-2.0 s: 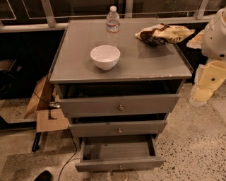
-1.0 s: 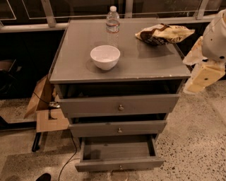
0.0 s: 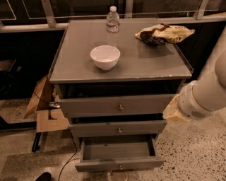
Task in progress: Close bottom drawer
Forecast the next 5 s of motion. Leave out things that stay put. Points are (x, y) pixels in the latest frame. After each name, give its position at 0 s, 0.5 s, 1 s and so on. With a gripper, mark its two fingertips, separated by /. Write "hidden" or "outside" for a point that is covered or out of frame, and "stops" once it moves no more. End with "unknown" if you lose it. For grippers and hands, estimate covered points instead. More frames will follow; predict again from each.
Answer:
robot gripper with yellow fingers: (165, 113)/(164, 117) (160, 129)/(159, 133) (160, 133)/(159, 137) (157, 145)/(156, 149) (153, 157)/(152, 161) (150, 166)/(150, 169) (149, 168)/(148, 172) (148, 167)/(148, 171) (148, 166)/(148, 170) (148, 165)/(148, 169) (148, 164)/(148, 168)

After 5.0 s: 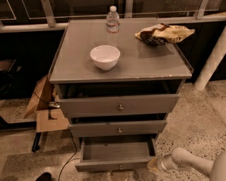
grey wooden drawer with metal knob: (119, 154) (119, 154) (119, 154) (119, 154) (119, 152) (119, 148) (118, 146) (118, 144) (118, 142) stops
robot gripper with yellow fingers: (148, 164)/(148, 168) (148, 165)/(148, 168) (148, 165)/(148, 169) (147, 164)/(147, 167) (145, 160)/(145, 164) (145, 156)/(145, 159) (145, 152)/(144, 154) (144, 149)/(144, 151) (143, 147)/(143, 149) (142, 145)/(142, 147) (142, 145)/(141, 148)

